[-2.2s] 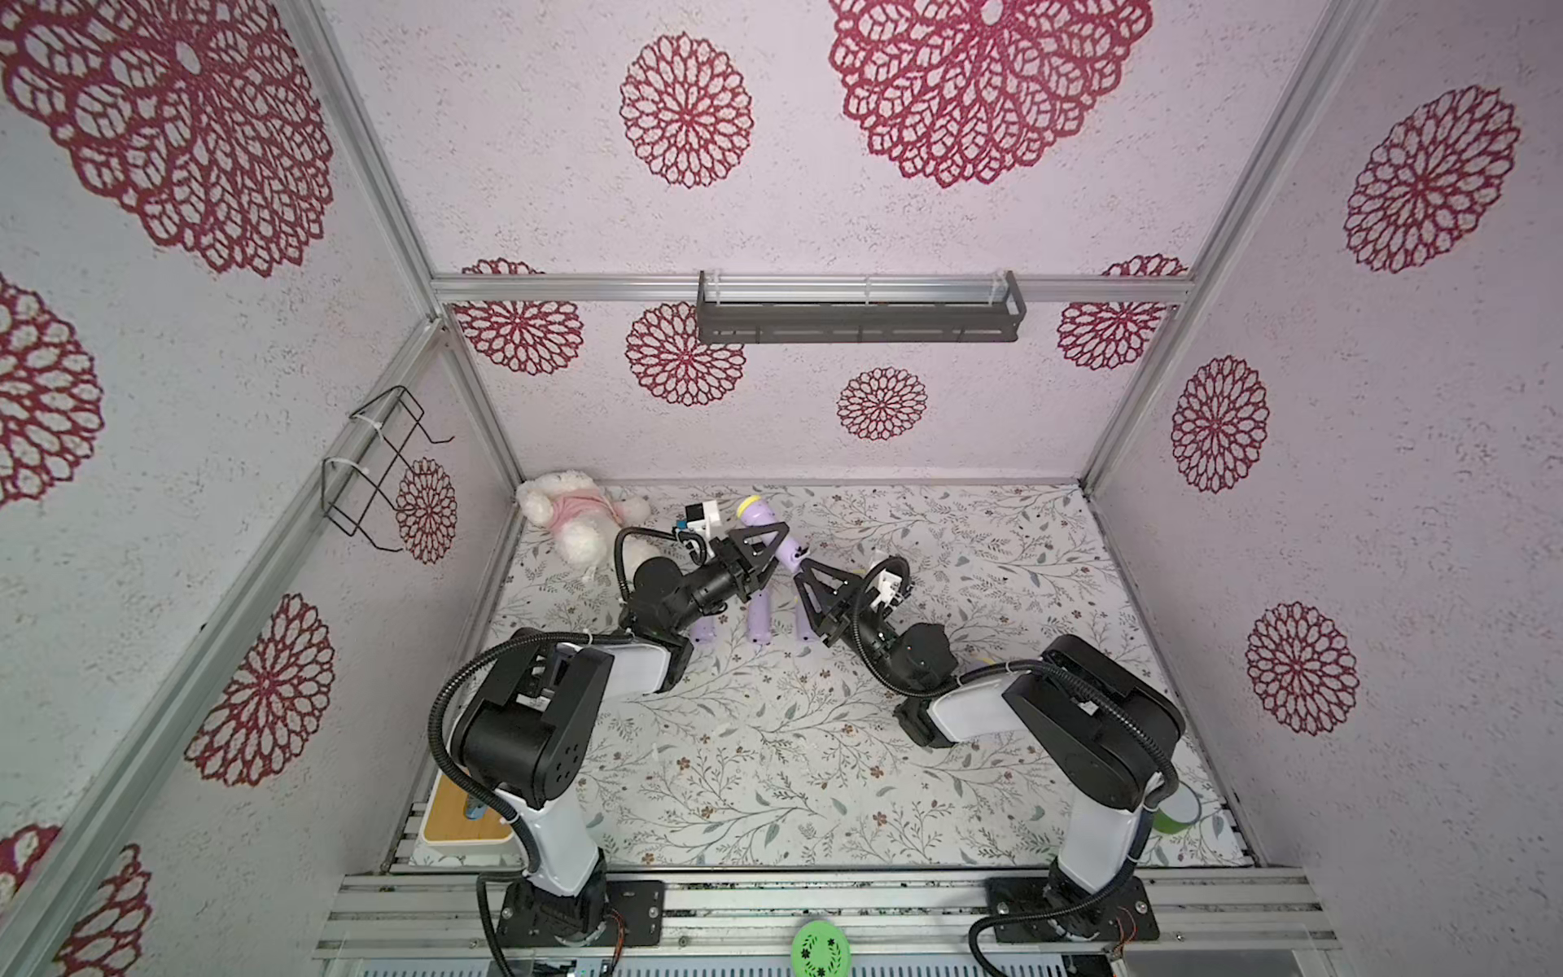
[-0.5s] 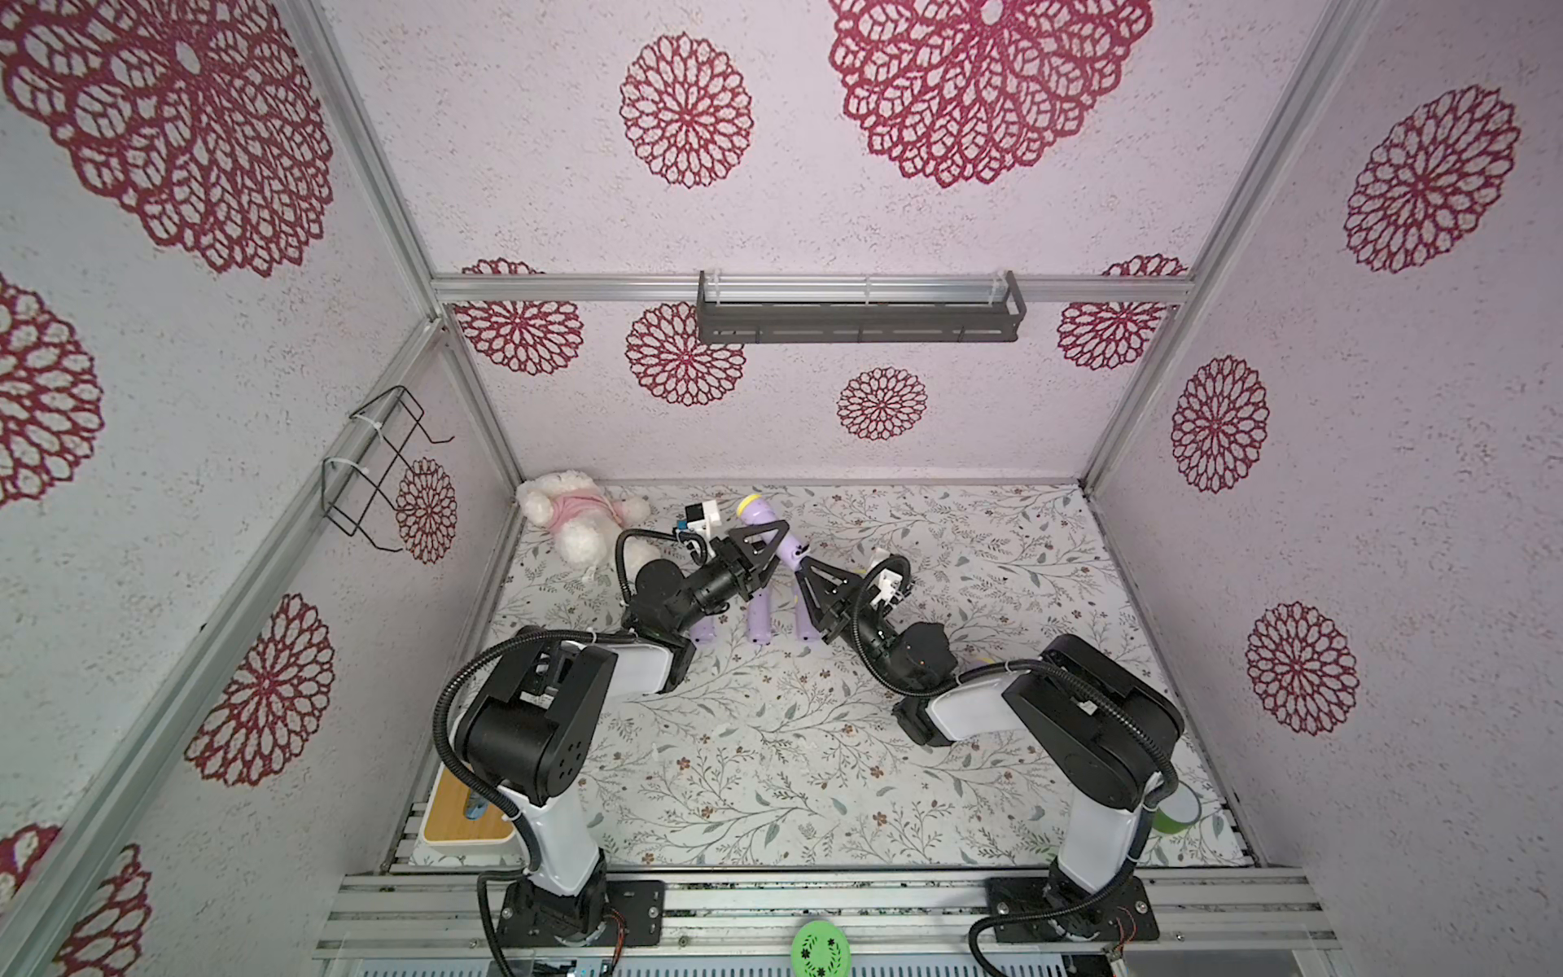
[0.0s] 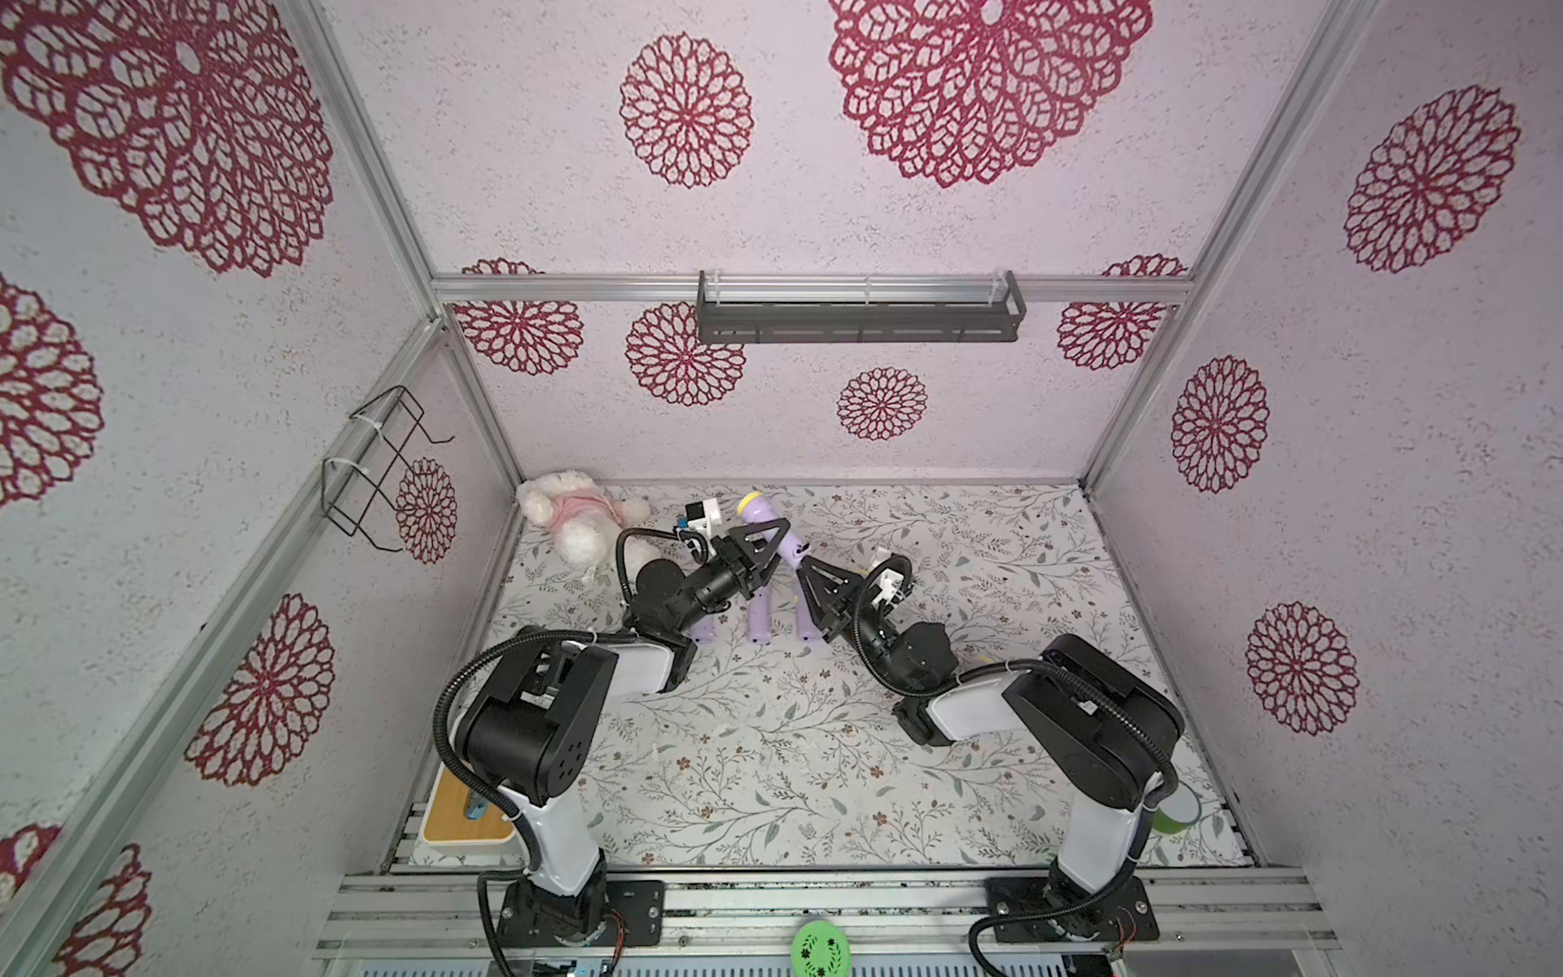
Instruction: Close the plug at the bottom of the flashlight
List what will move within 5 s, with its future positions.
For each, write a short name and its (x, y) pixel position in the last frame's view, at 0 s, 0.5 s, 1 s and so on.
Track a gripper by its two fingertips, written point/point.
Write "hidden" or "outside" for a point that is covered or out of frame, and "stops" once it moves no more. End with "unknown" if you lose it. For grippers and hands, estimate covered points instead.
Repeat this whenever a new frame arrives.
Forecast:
purple flashlight with yellow rim: (774, 530) (774, 528) (774, 525) (777, 525) (781, 528) (784, 533) (786, 537) (840, 556) (889, 577) (907, 585) (904, 601)
robot's left gripper: (792, 538)/(790, 527) (793, 536)/(791, 525) (793, 534)/(791, 523) (795, 535)/(793, 525) (800, 536)/(798, 526) (798, 543)/(799, 532) (796, 550)/(807, 539) (855, 563)/(877, 557) (884, 593)/(907, 590) (896, 600)/(917, 596) (896, 610)/(916, 607)
robot's right gripper: (805, 558)/(800, 566) (806, 557)/(801, 564) (806, 557)/(802, 563) (809, 561)/(805, 567) (815, 562)/(812, 572) (828, 571)/(827, 585) (892, 580)/(915, 594) (995, 629)/(1045, 648) (1012, 660)/(1076, 678) (997, 670)/(1060, 684) (989, 675)/(1050, 687)

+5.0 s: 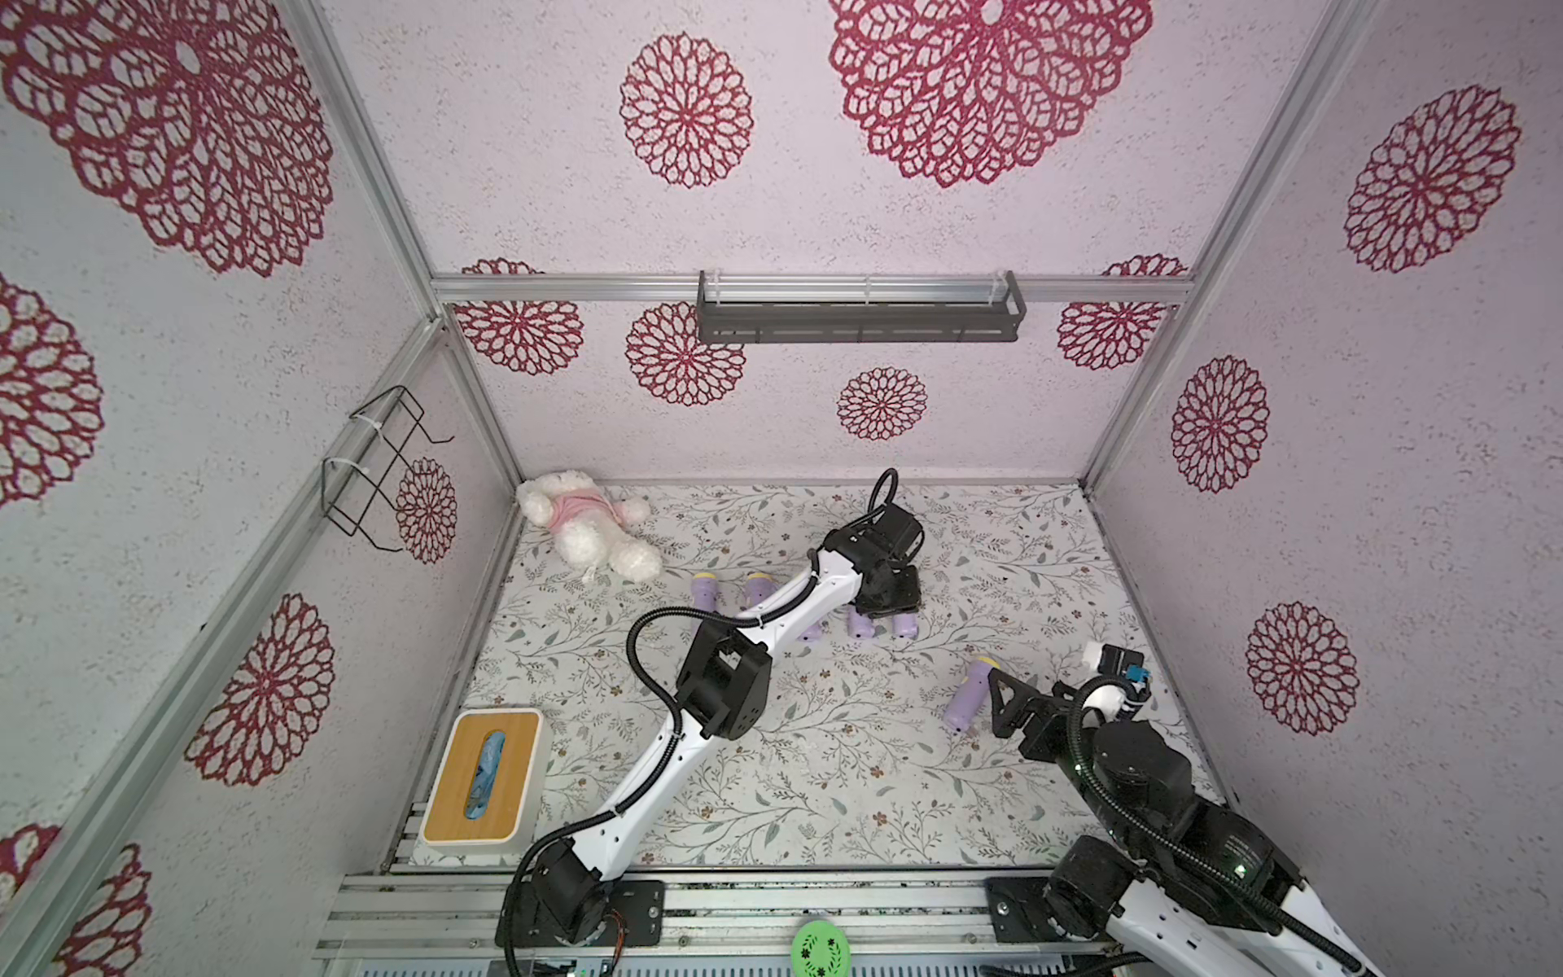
robot's left gripper: (896, 610)/(916, 606) (895, 616)/(915, 612) (893, 613)/(921, 608) (892, 602)/(929, 595) (863, 494)/(925, 496) (792, 539)/(855, 561) (791, 597)/(846, 639) (822, 614)/(869, 666) stops
robot's right gripper: (989, 675)/(1050, 687) (986, 674)/(1047, 686) (985, 675)/(1046, 687) (984, 676)/(1043, 690) (976, 681)/(1038, 701) (967, 677)/(1030, 701) (975, 669)/(1036, 703) (978, 669)/(1035, 707) (964, 668)/(1013, 702) (957, 671)/(998, 700) (951, 680)/(985, 704)

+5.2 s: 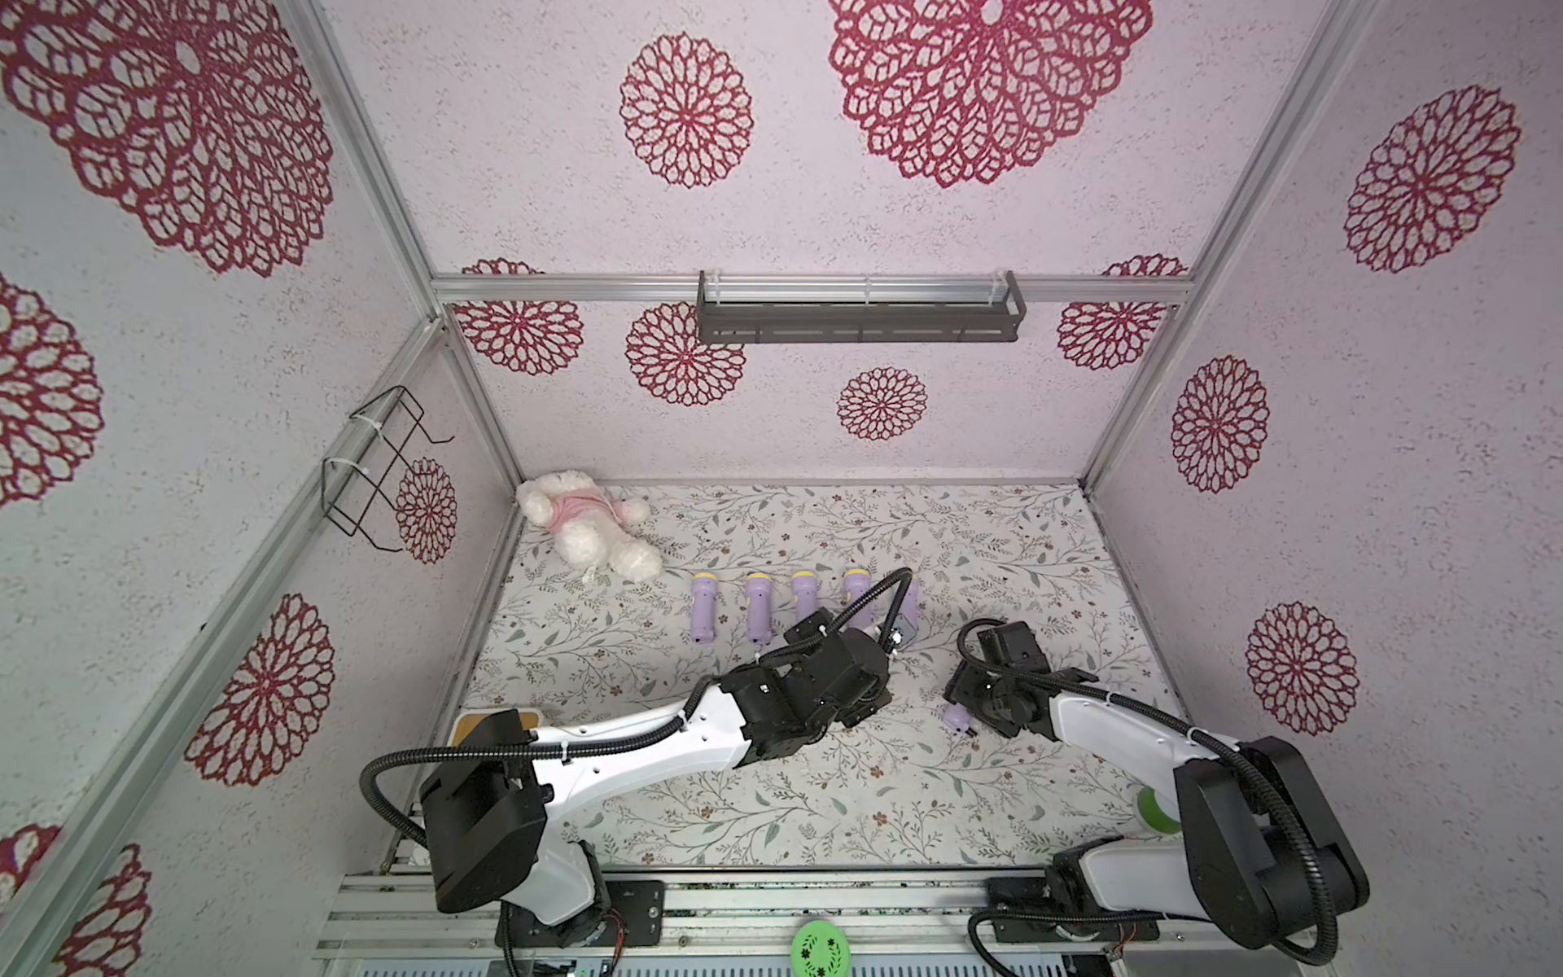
purple flashlight with yellow rim: (972, 694) (972, 694) (968, 694) (968, 694) (969, 694) (972, 693) (977, 691) (982, 689) (968, 655) (957, 644) (950, 642)
robot's left gripper: (831, 620)/(873, 675) (831, 620)/(873, 675) (832, 622)/(873, 677) (832, 622)/(873, 677) (833, 622)/(873, 678) (834, 624)/(874, 680) (834, 625)/(873, 682) (843, 634)/(881, 692) (867, 642)/(907, 708) (894, 639)/(930, 708) (906, 650)/(935, 719)
robot's right gripper: (949, 687)/(983, 710) (948, 687)/(977, 706) (948, 686)/(973, 703) (944, 687)/(972, 704) (946, 693)/(973, 710) (952, 698)/(977, 712) (955, 698)/(976, 710) (967, 693)/(989, 706) (954, 645)/(973, 660) (939, 641)/(954, 658) (932, 641)/(944, 660)

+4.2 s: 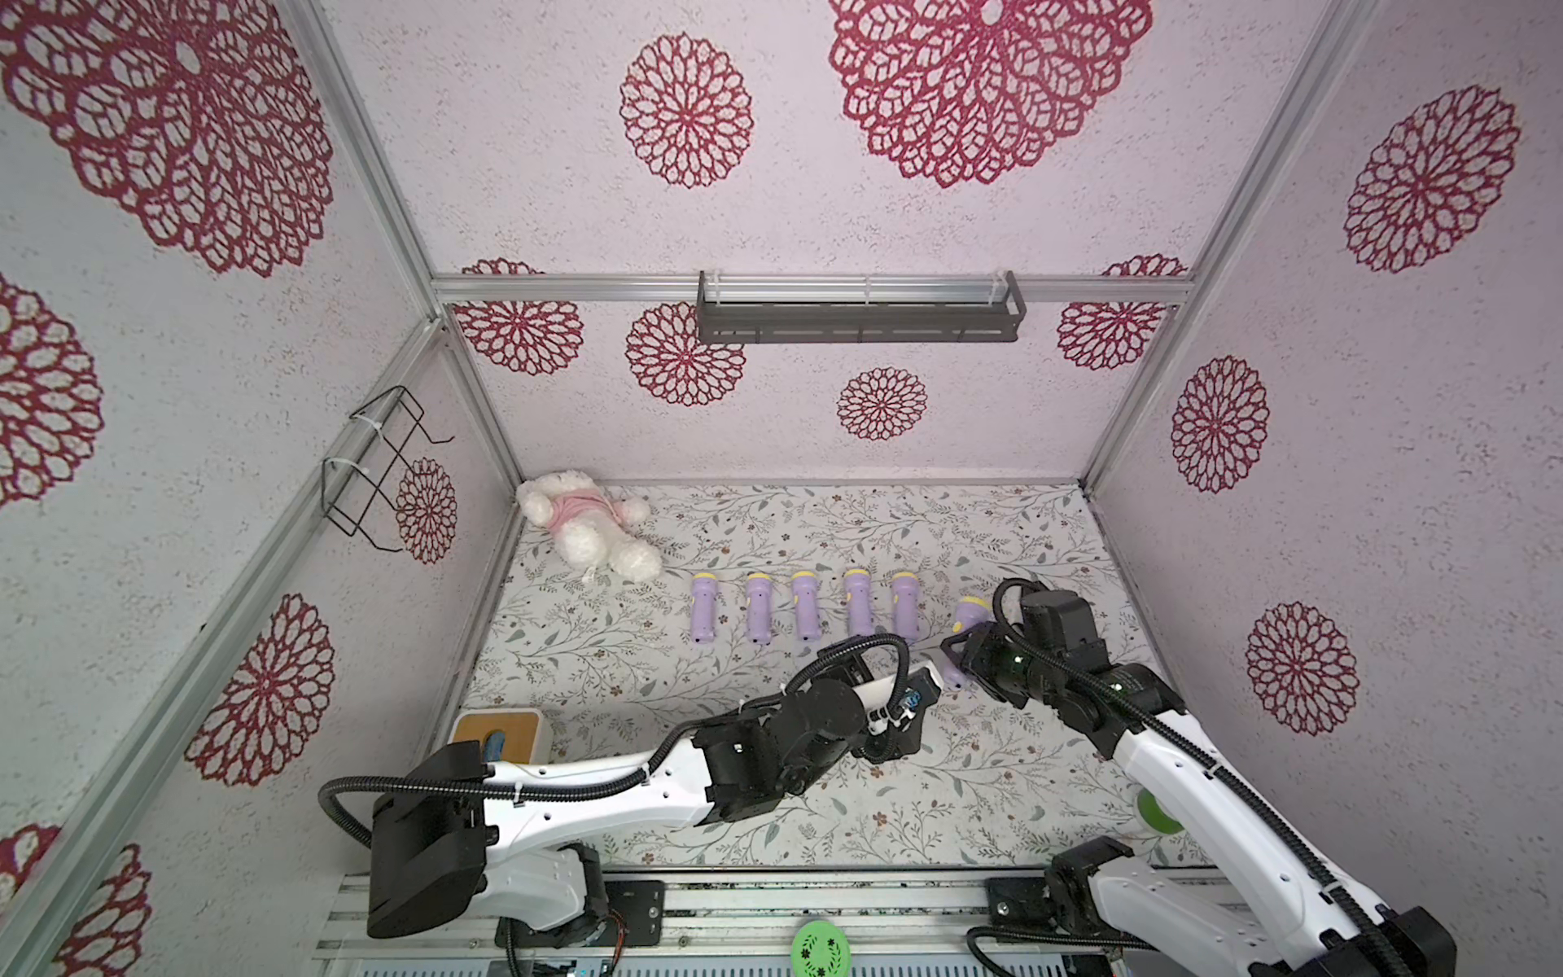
robot's left gripper: (882, 638)/(921, 705) (899, 646)/(932, 716) (910, 651)/(937, 718) (917, 656)/(939, 709) (921, 660)/(938, 699) stops

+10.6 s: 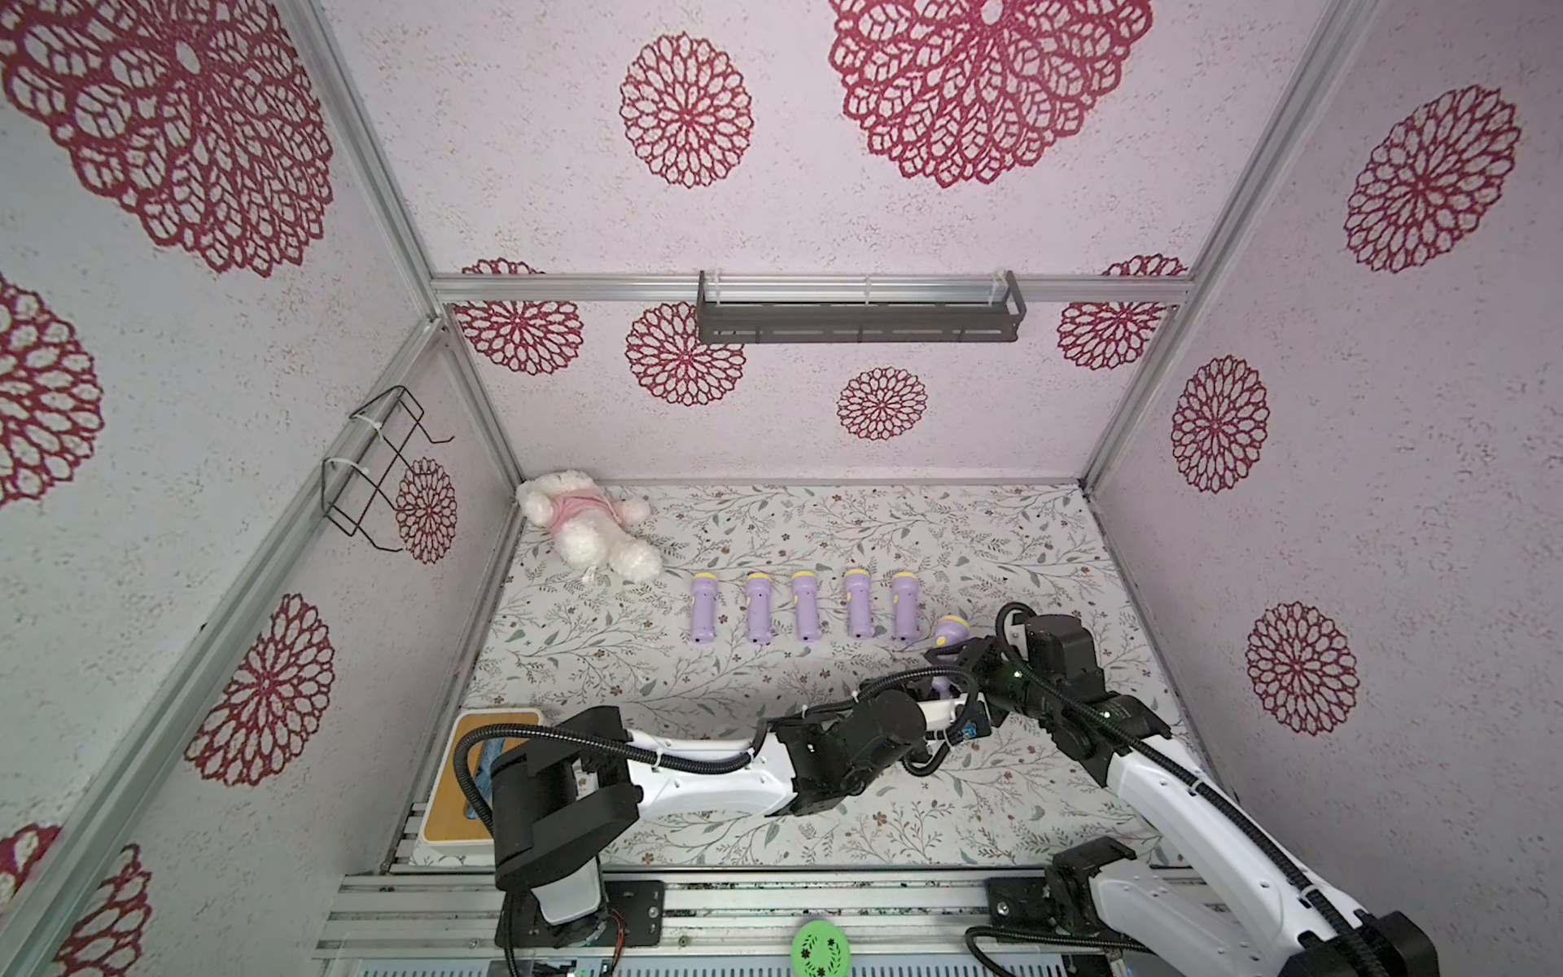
purple flashlight with yellow rim: (943, 659) (943, 659) (943, 659) (943, 659) (940, 659) (938, 659) (942, 652) (964, 629) (985, 605) (983, 599) (970, 603)
robot's left gripper: (931, 679)/(937, 697) (930, 679)/(936, 697) (931, 678)/(936, 693) (928, 680)/(933, 694) (921, 672)/(927, 687) (910, 665)/(920, 689) (916, 674)/(930, 714) (898, 652)/(923, 704) (819, 597)/(873, 649) (701, 551)/(775, 566) (685, 559)/(758, 566)
robot's right gripper: (926, 656)/(936, 675) (926, 655)/(936, 675) (928, 654)/(937, 673) (926, 654)/(935, 674) (926, 652)/(934, 672) (925, 654)/(934, 674) (925, 653)/(934, 673) (949, 639)/(963, 656) (968, 608)/(991, 619) (966, 609)/(987, 617) (953, 610)/(974, 617)

